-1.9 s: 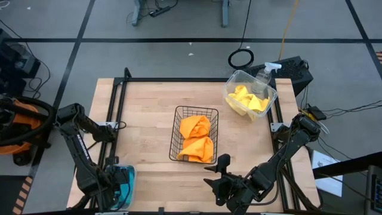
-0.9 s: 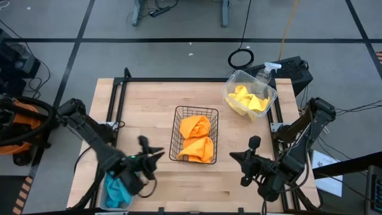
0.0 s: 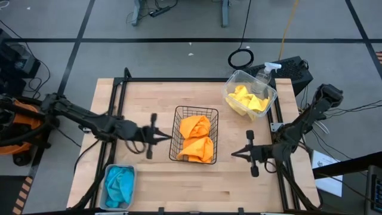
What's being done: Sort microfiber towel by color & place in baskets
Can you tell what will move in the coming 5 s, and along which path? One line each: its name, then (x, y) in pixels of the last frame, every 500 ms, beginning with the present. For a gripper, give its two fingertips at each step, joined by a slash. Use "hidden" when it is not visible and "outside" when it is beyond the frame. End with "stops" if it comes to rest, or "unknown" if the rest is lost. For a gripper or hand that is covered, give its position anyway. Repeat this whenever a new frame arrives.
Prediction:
robot's left gripper: (174, 138)/(174, 138) (160, 132)/(160, 132) (157, 134)/(157, 134) (155, 134)/(155, 134) (150, 133)/(150, 133) stops
robot's right gripper: (231, 154)/(231, 154) (230, 149)/(230, 149) (232, 149)/(232, 149) (232, 149)/(232, 149) (232, 149)/(232, 149) (232, 149)/(232, 149) (233, 146)/(233, 145) (240, 144)/(240, 144) (242, 137)/(242, 137) (242, 131)/(242, 131) (239, 127)/(239, 127)

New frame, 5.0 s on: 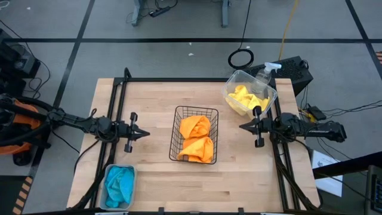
robot's left gripper: (150, 134)/(150, 135) (150, 132)/(150, 133) (151, 129)/(151, 129) (152, 127)/(152, 127) (152, 123)/(152, 124) stops

